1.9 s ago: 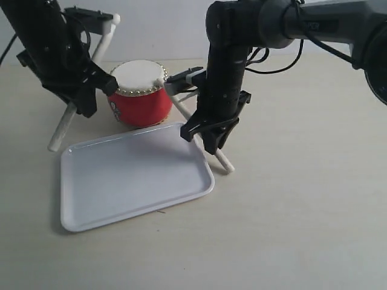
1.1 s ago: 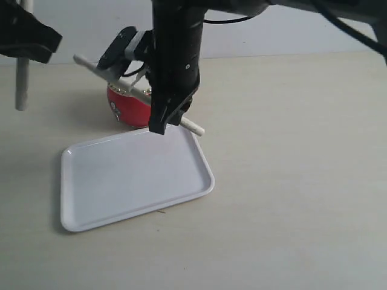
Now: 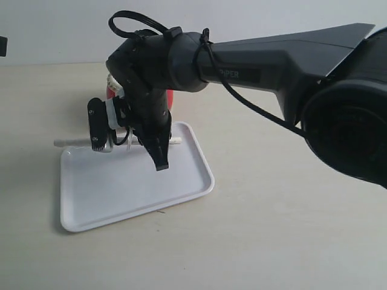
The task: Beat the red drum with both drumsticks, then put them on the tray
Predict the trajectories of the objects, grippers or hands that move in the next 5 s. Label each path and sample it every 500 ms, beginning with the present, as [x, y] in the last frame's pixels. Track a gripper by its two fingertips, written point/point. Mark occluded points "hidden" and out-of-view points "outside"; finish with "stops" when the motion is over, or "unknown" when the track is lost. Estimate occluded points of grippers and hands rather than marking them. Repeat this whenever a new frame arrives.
pale wooden drumstick: [119, 141] [123, 151] [126, 158] [128, 158] [130, 158] stops
grey-streaked wooden drumstick: hidden hidden hidden hidden hidden [10, 61] [15, 52] [24, 48] [36, 41] [48, 34] [78, 48]
robot's left gripper: outside outside outside outside outside/[7, 60] [32, 75]/[39, 74] [42, 55]/[46, 51] [51, 47]/[53, 43] [55, 53]/[58, 49] [52, 58]/[63, 44] [23, 55]/[32, 42]
robot's right gripper: [156, 147]/[155, 138] [160, 153]/[158, 144] [160, 153]/[158, 144] [160, 160]/[157, 141] [108, 140]/[118, 120] [65, 120]/[81, 108] [44, 88]/[65, 80] [48, 100]/[69, 92] [41, 94]/[56, 88] [44, 91]/[52, 89] [106, 56]/[113, 53]

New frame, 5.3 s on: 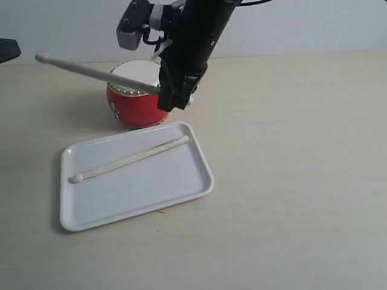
grey-streaked wooden drumstick: [115, 79] [141, 169] [138, 194] [138, 196] [138, 199] stops
robot's left gripper: [17, 48]/[17, 48] [12, 51]/[12, 50] [15, 48]/[15, 47] [16, 47]/[16, 46] [15, 63]/[15, 63] outside [12, 56]/[12, 56] [0, 87]/[1, 87] outside outside outside
robot's right gripper: [161, 110]/[163, 103] [189, 168]/[186, 160] [186, 188]/[183, 181] [174, 182]/[169, 158] [153, 120]/[160, 99] [207, 73]/[208, 73] outside outside stops

